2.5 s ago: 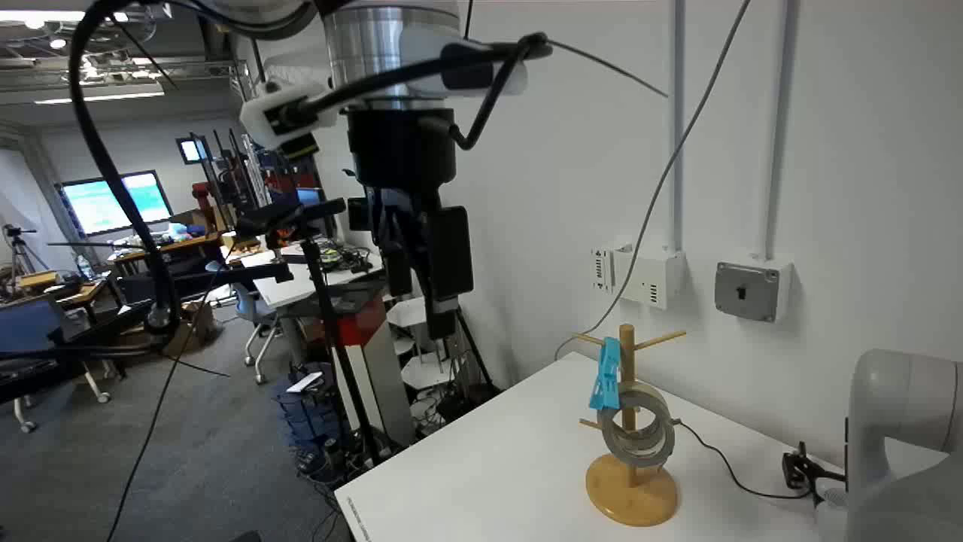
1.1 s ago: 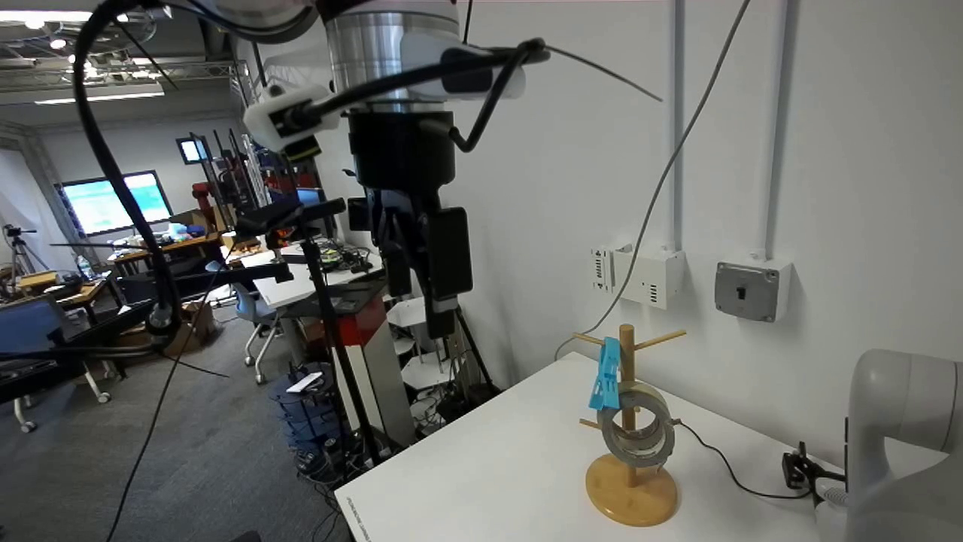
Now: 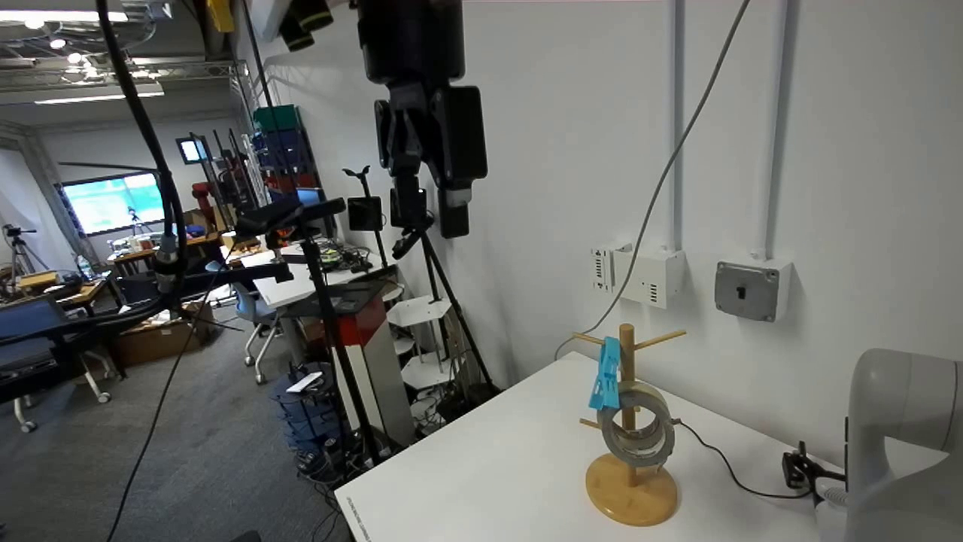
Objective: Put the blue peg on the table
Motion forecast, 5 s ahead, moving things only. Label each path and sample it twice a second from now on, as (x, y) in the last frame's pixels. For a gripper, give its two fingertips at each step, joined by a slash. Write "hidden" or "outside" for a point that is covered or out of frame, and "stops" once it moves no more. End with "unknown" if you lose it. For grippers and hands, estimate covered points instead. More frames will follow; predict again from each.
gripper: (457, 235)/(415, 219) (459, 285)/(417, 265) (483, 315)/(438, 297) (483, 312)/(438, 296) (484, 316)/(439, 299) (496, 325)/(453, 305) (495, 331)/(452, 310) (499, 348)/(452, 329) (523, 342)/(474, 327) (525, 342)/(476, 327) (531, 337)/(481, 325)

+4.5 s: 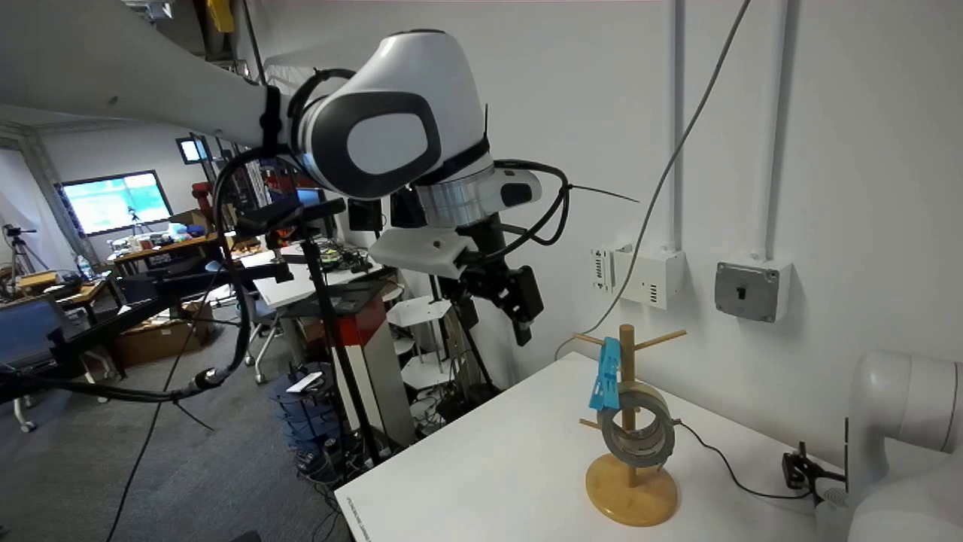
gripper: (525, 341)/(476, 327) (531, 337)/(481, 325) (531, 337)/(481, 326) (531, 338)/(481, 326) (546, 316)/(496, 305) (556, 349)/(506, 332) (564, 368)/(511, 347) (572, 374)/(518, 353) (584, 377)/(530, 357) (584, 379)/(532, 361) (602, 378)/(546, 363)

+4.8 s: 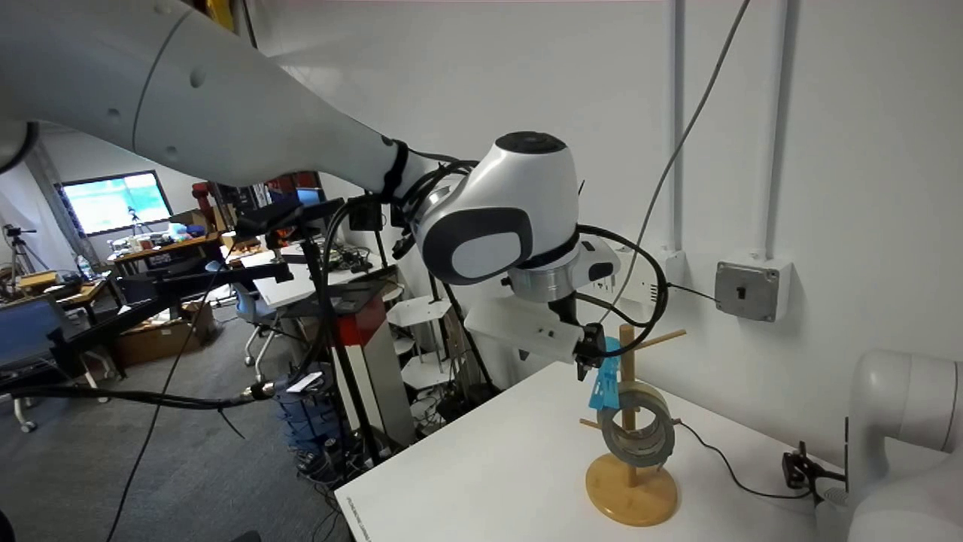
blue clothes peg: (606, 375) (606, 375) (606, 375) (606, 375) (606, 375) (606, 375) (603, 370) (591, 364) (578, 360) (552, 348) (526, 336)
gripper: (582, 377)/(529, 359) (625, 394)/(569, 379) (632, 387)/(577, 374) (633, 385)/(583, 373) (621, 388)/(599, 383) (617, 384)/(601, 381) (614, 380)/(598, 376) (599, 376)/(583, 372) (586, 370)/(570, 365) (568, 362)/(553, 357) (537, 341)/(523, 335)

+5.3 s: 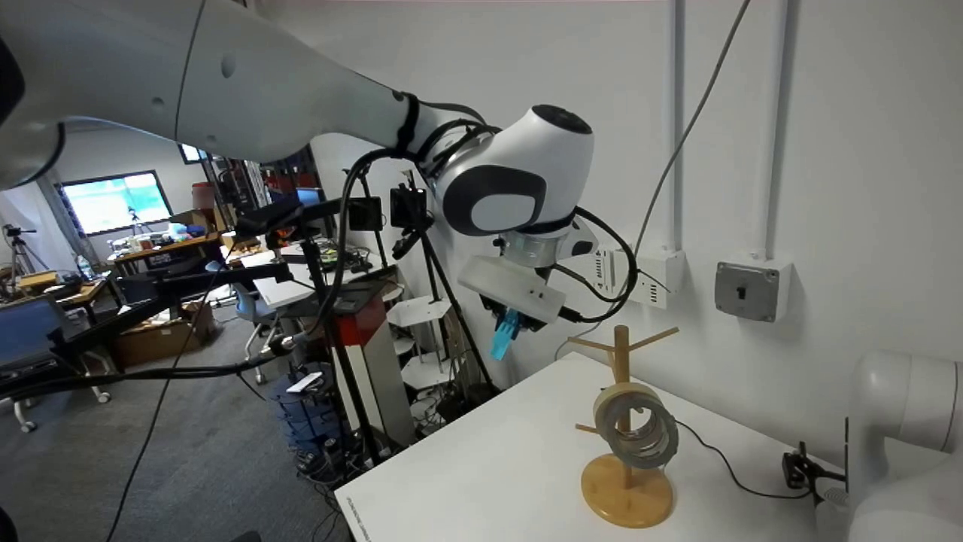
blue clothes peg: (509, 328) (504, 380) (498, 431) (499, 483) (507, 516) hidden hidden (579, 534) hidden hidden hidden
gripper: (516, 339)/(502, 332) (483, 354)/(469, 346) (495, 432)/(480, 422) (513, 494)/(497, 483) outside/(510, 538) outside outside outside outside outside outside

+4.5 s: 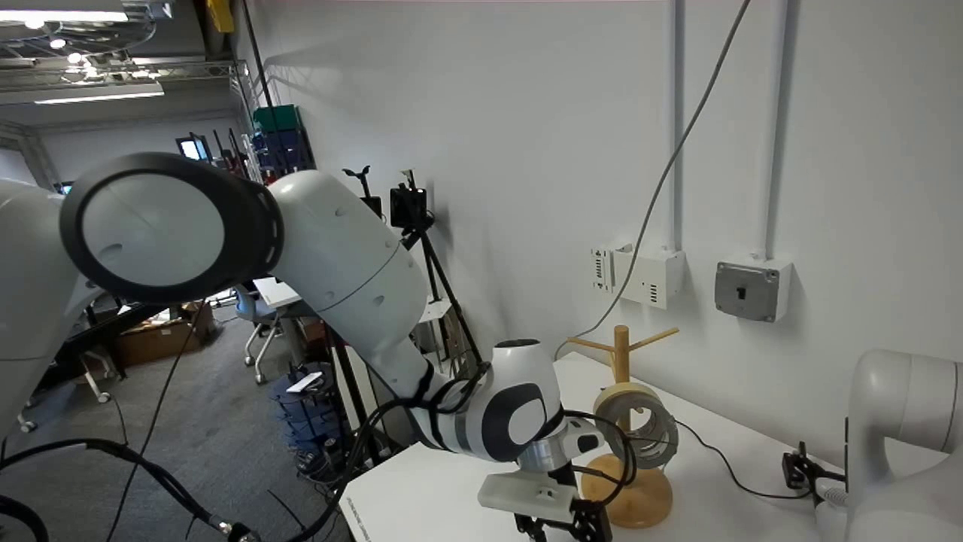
gripper: outside outside outside/(521, 535) outside/(522, 540) outside outside/(497, 522) (527, 519)/(489, 488) (525, 494)/(486, 464) (517, 467)/(477, 439) (528, 440)/(483, 414) (552, 427)/(502, 402)

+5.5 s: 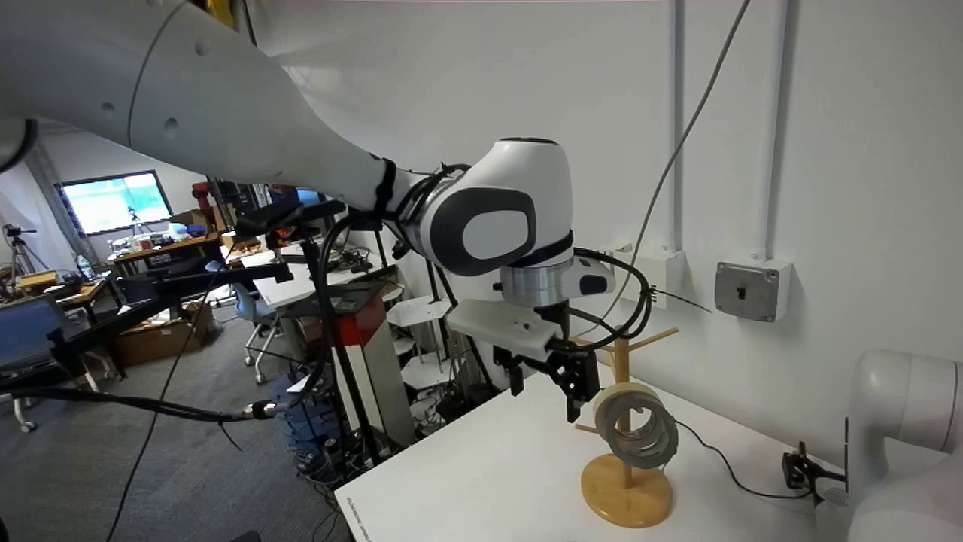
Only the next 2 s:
gripper: (574, 419)/(521, 396) (583, 431)/(531, 408) (586, 446)/(534, 422) stops

